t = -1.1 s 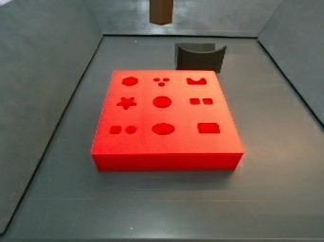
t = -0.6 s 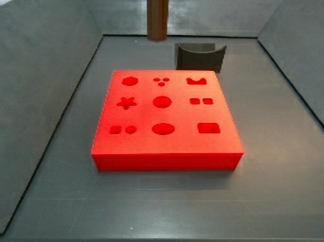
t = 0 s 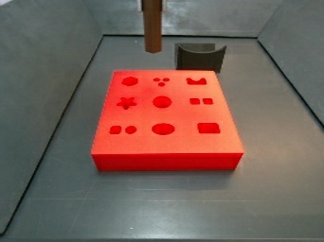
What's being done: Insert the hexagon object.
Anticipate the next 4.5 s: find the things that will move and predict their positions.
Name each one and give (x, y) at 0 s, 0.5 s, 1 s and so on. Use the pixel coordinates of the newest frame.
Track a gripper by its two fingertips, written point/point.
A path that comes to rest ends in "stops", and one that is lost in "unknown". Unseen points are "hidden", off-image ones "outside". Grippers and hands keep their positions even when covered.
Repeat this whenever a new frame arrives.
brown hexagonal peg: (152, 23) (133, 24) (131, 35) (128, 46) (127, 54) (126, 55) (125, 60) (126, 65) (124, 71) (120, 79)
red block with shaped holes: (166, 119) (166, 119) (166, 119) (166, 119) (166, 119) (166, 119) (166, 119) (166, 119) (164, 120) (161, 124)
gripper: (162, 10)/(139, 11) (143, 13)/(121, 14) (138, 24)/(117, 24) (137, 39)/(117, 39) (136, 46)/(117, 47) (134, 48)/(115, 49) (133, 55)/(115, 55) (134, 60)/(116, 61) (132, 65)/(113, 66) (128, 76)/(110, 76)

